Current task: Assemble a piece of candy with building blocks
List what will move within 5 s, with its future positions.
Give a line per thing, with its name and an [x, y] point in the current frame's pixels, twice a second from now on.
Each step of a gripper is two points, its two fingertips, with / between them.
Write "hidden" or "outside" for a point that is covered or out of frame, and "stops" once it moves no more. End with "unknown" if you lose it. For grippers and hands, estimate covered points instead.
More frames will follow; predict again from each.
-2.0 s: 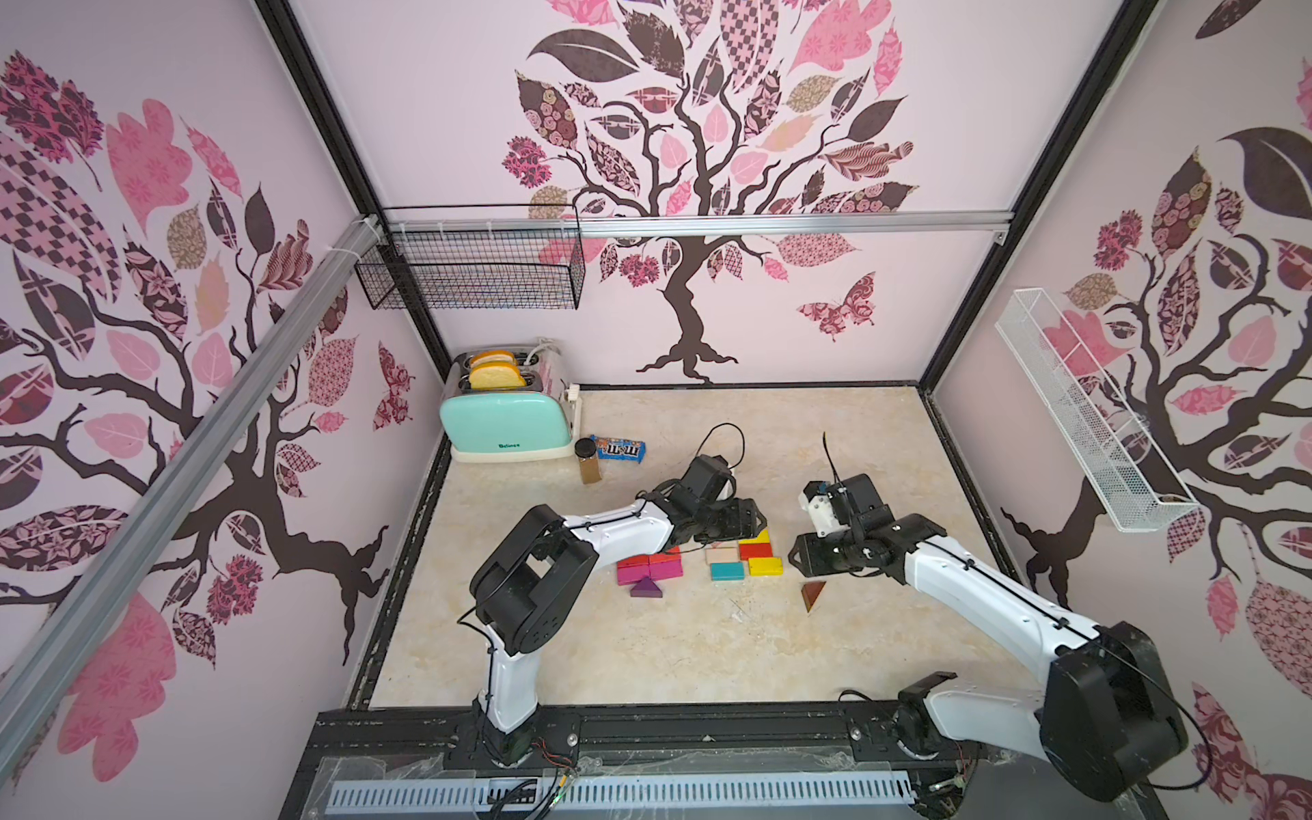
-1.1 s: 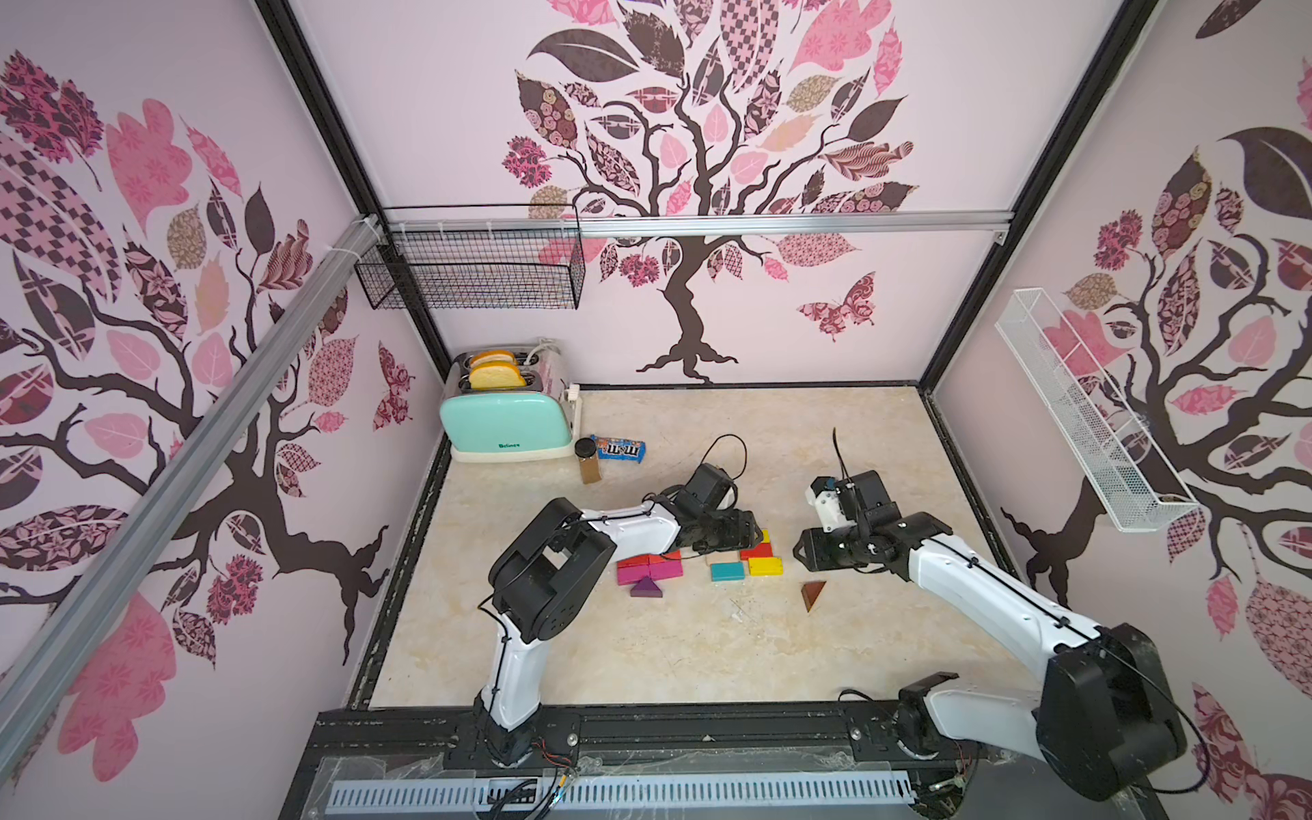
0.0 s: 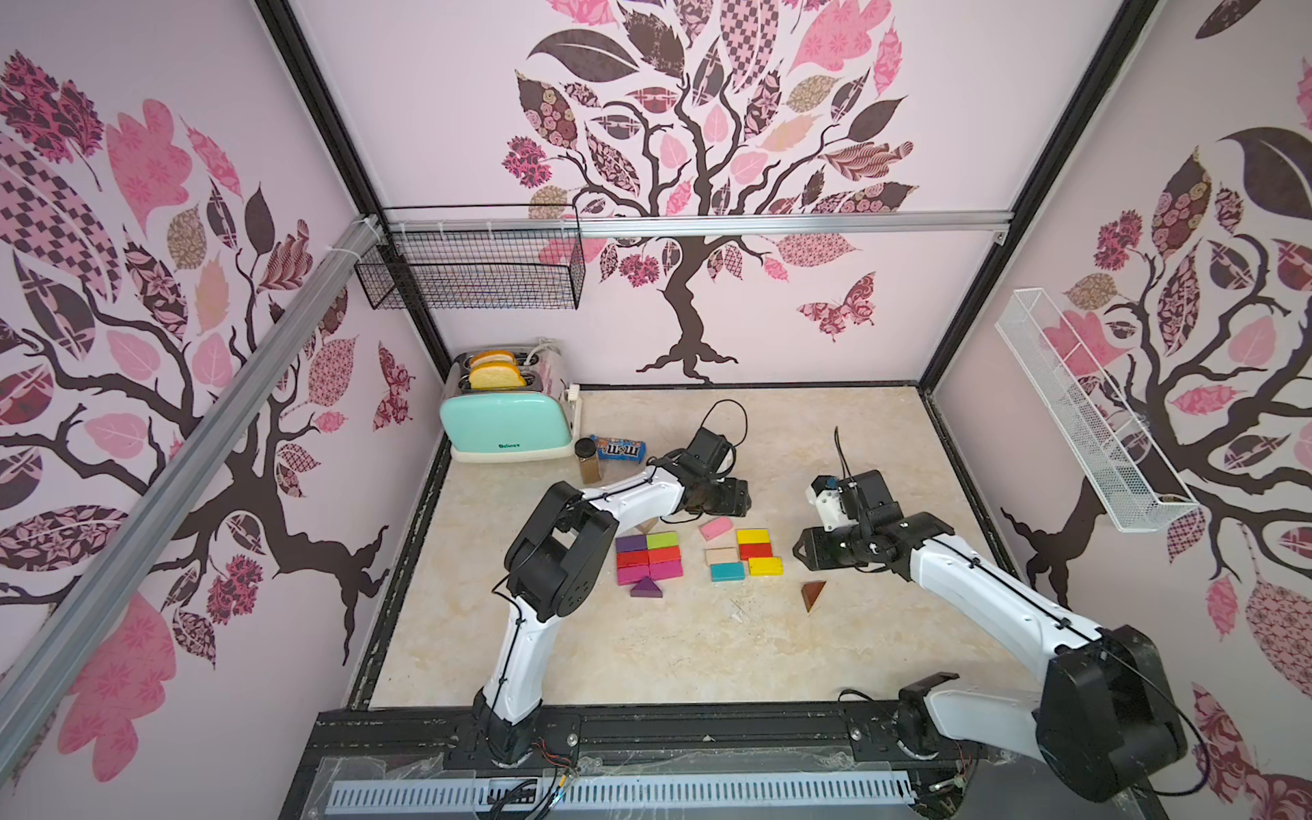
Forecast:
robot's left gripper: [716, 502]/[748, 502] [720, 515]/[751, 517] [727, 523]/[758, 527] [697, 516]/[736, 509] [691, 525]/[728, 508] [699, 531]/[732, 511] [705, 543]/[735, 521] [703, 544]/[730, 520] [706, 540]/[731, 517] [708, 537]/[732, 514] [692, 536]/[725, 519]

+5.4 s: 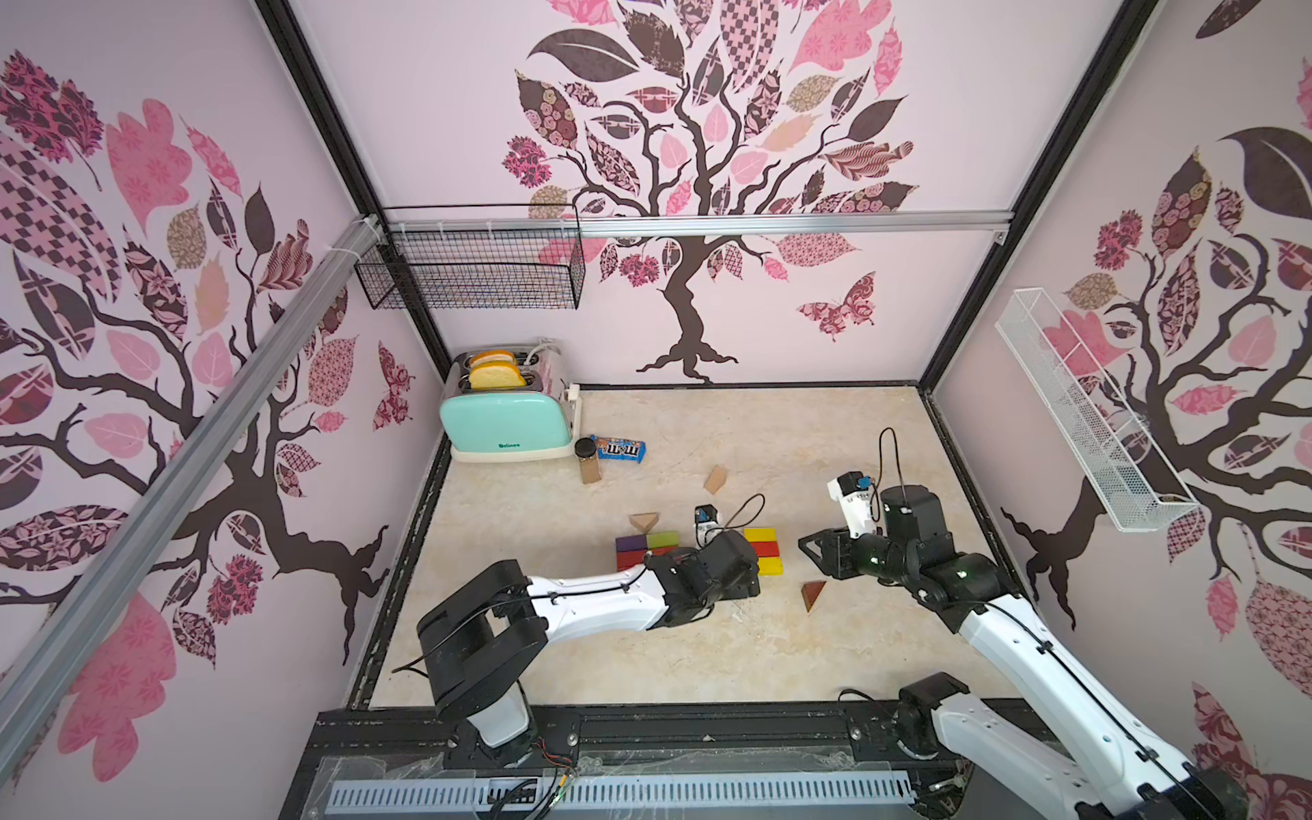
natural wood triangular block: [715, 480] [715, 480] [715, 480] [715, 480] [715, 480] [715, 480] hidden hidden hidden hidden [741, 498]
robot's left gripper: [714, 572]/[754, 568] [720, 605]/[760, 605] [729, 589]/[769, 586] [733, 583]/[772, 580] [722, 585]/[762, 583] [686, 469]/[733, 465] [692, 475]/[731, 484] [696, 478]/[725, 485] [712, 475]/[724, 477] [726, 486]/[736, 484] [735, 492]/[744, 489]
robot's right gripper: [799, 543]/[816, 540] [799, 543]/[828, 539] [798, 543]/[832, 538] [799, 542]/[833, 538] [800, 542]/[835, 538] [793, 538]/[834, 535] [789, 524]/[832, 520] stops

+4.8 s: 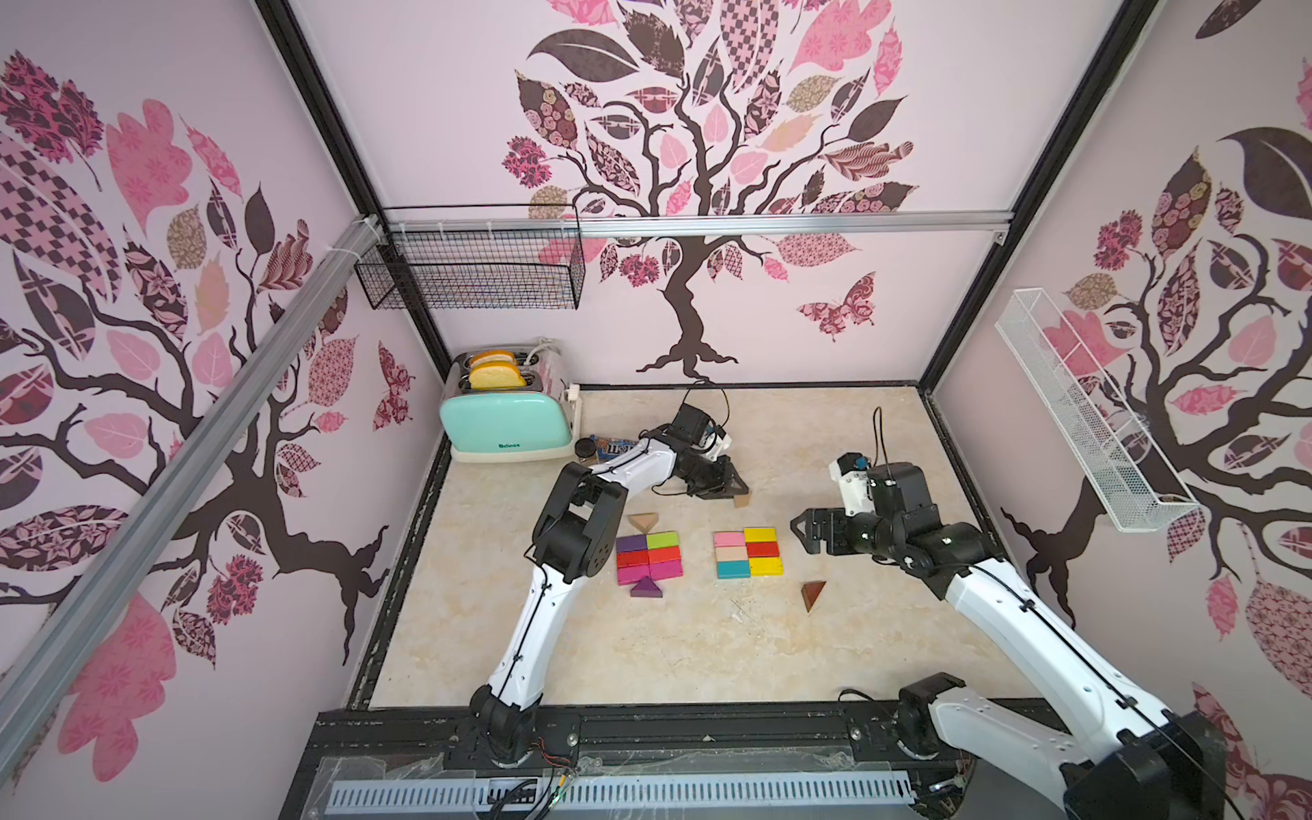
robot's left gripper: [733, 492]/[742, 489] [729, 491]/[744, 487] [724, 488]/[742, 484] [717, 491]/[732, 488] [701, 483]/[728, 478] [681, 521]/[719, 515] [654, 537]/[693, 532] [651, 537]/[690, 532] [650, 536]/[688, 531] [650, 547]/[687, 543] [652, 546]/[688, 545]
robot's right gripper: [792, 524]/[836, 522] [791, 523]/[835, 521] [790, 524]/[834, 522] [788, 523]/[832, 521] [751, 488]/[790, 481] [732, 481]/[764, 467] [722, 484]/[750, 467] [720, 492]/[741, 477] [726, 488]/[734, 481] [723, 472]/[732, 468] [729, 491]/[738, 492]

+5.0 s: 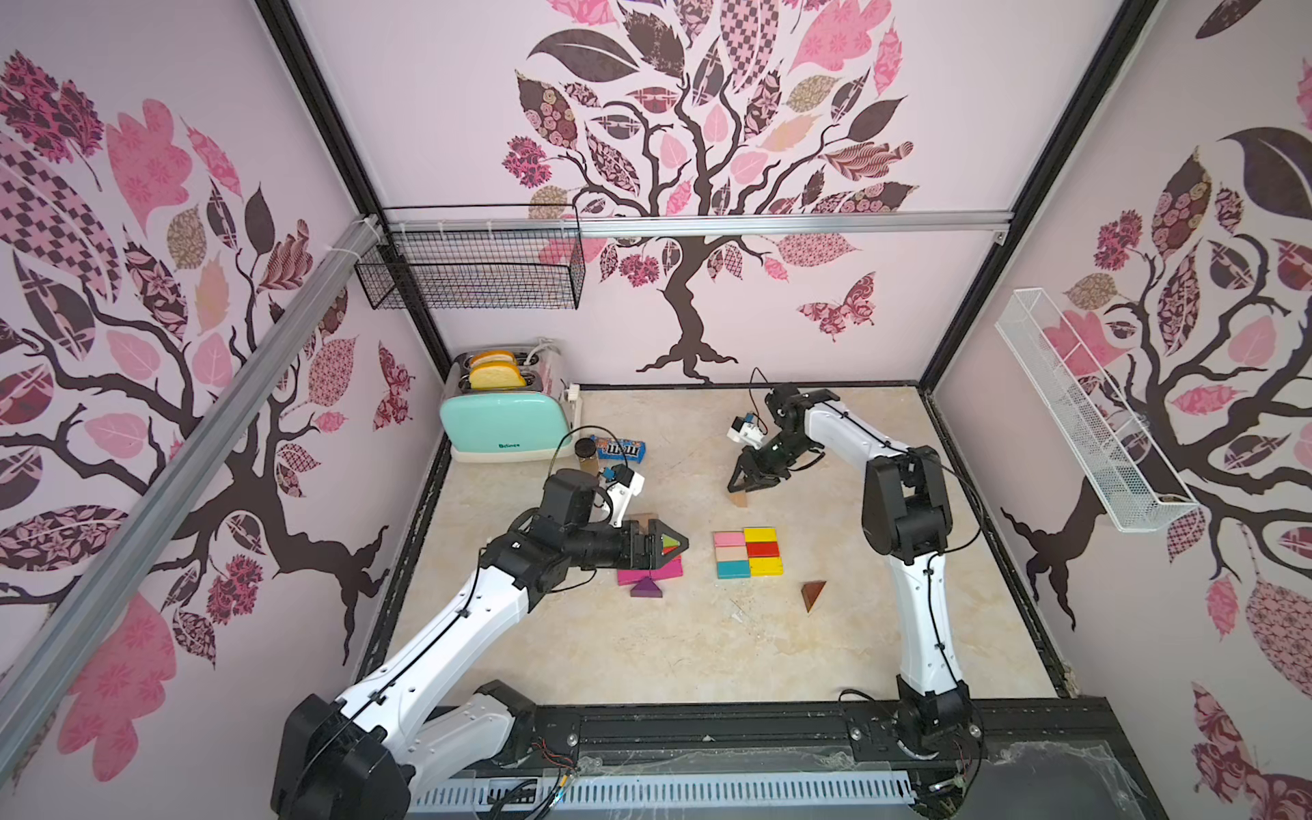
robot's right gripper: [730, 490]/[738, 490] [724, 498]/[731, 500] [725, 498]/[732, 501] [729, 497]/[740, 502] [734, 492]/[750, 497] [745, 495]/[768, 499] [730, 499]/[752, 502] [704, 500]/[724, 500] stops

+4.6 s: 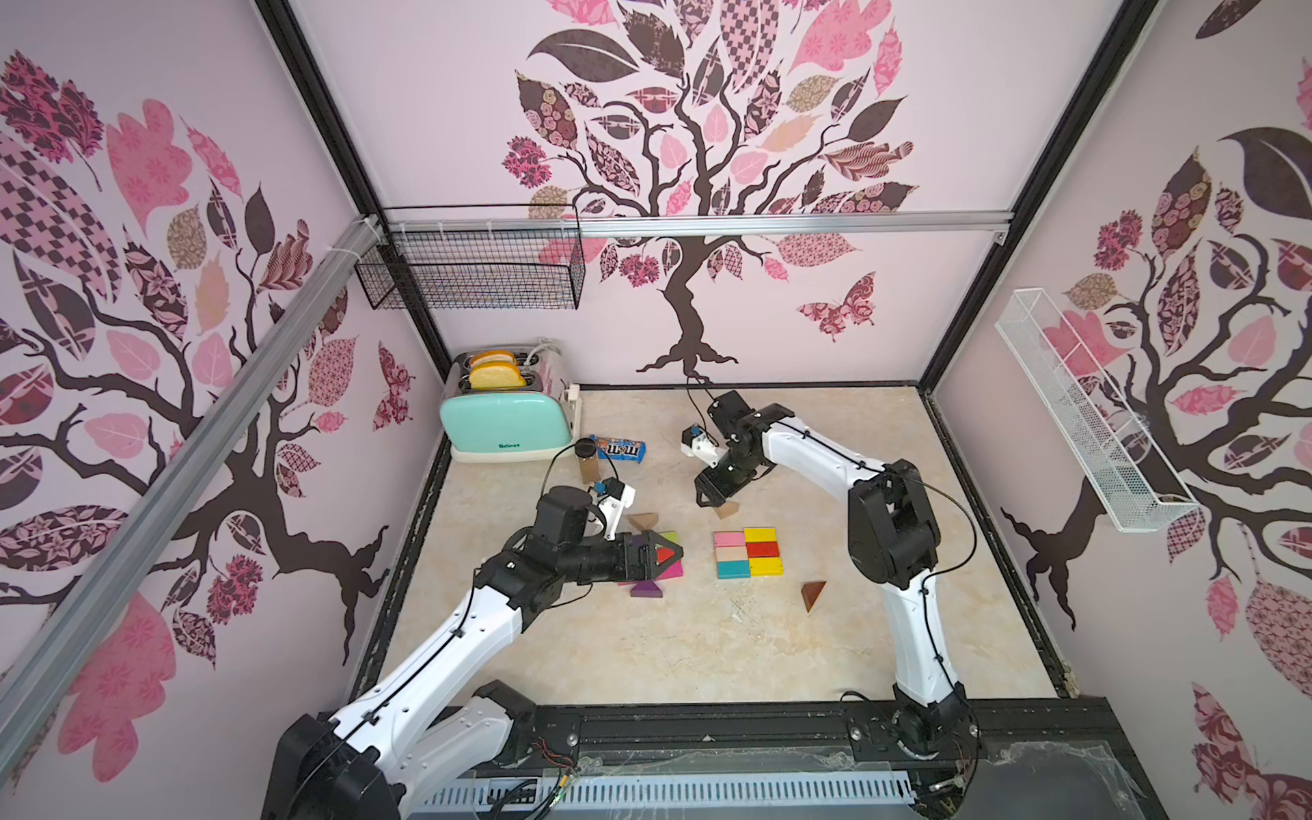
robot's right gripper: [700, 503]/[717, 489] [706, 509]/[723, 493] [711, 508]/[719, 500] [714, 508]/[719, 502] [721, 514]/[725, 507] [723, 516]/[727, 509] [724, 516]/[727, 508] [725, 516]/[728, 509] [725, 513]/[735, 496] [754, 528]/[789, 512] [778, 576]/[824, 571]

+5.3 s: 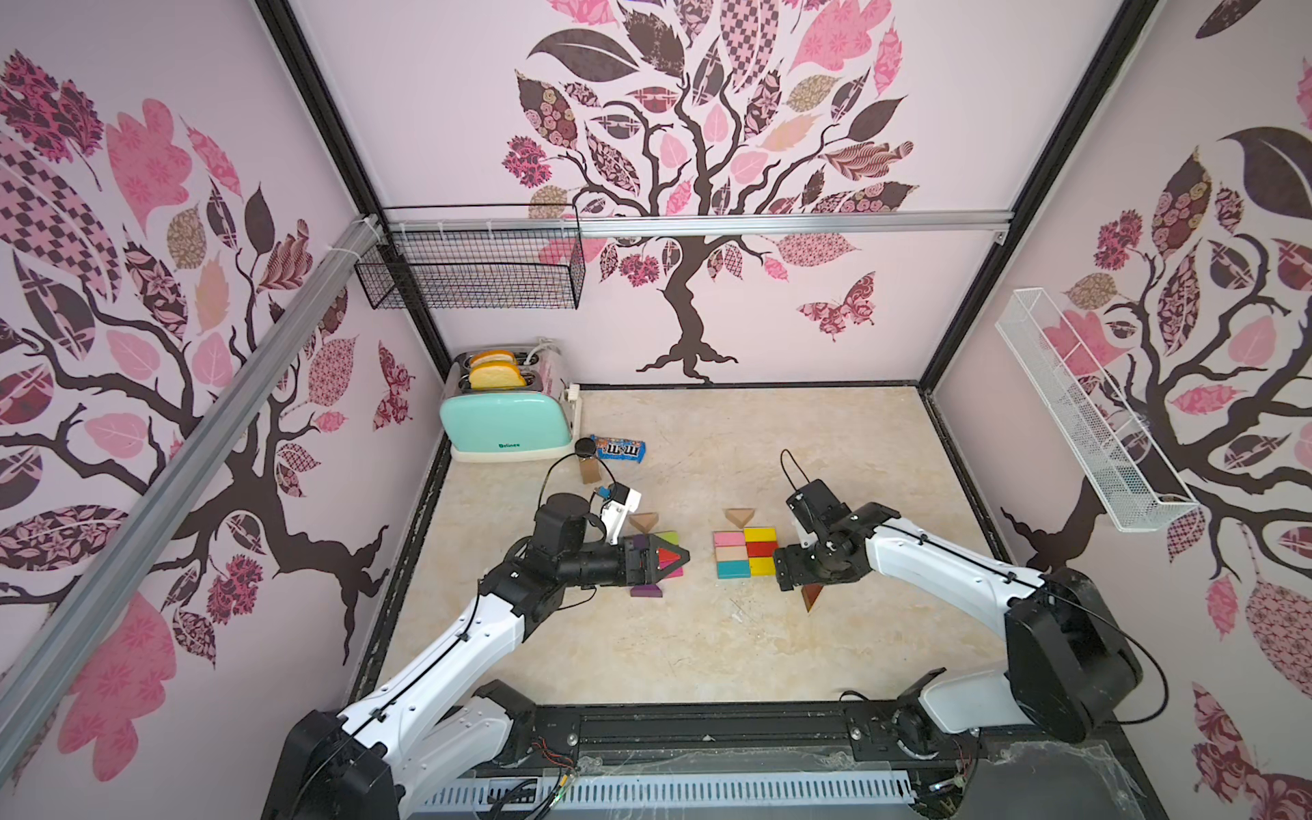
dark brown triangular block: [812, 594] [810, 597] hidden hidden hidden hidden hidden hidden hidden [750, 592] hidden
robot's right gripper: [779, 578]/[825, 572] [775, 592]/[818, 589] [771, 600]/[814, 595] [778, 605]/[808, 601] [761, 608]/[777, 601] [745, 609]/[759, 598] [748, 618]/[766, 602] [756, 609]/[775, 595] [762, 603]/[779, 590] [757, 601]/[774, 588] [753, 599]/[769, 587]

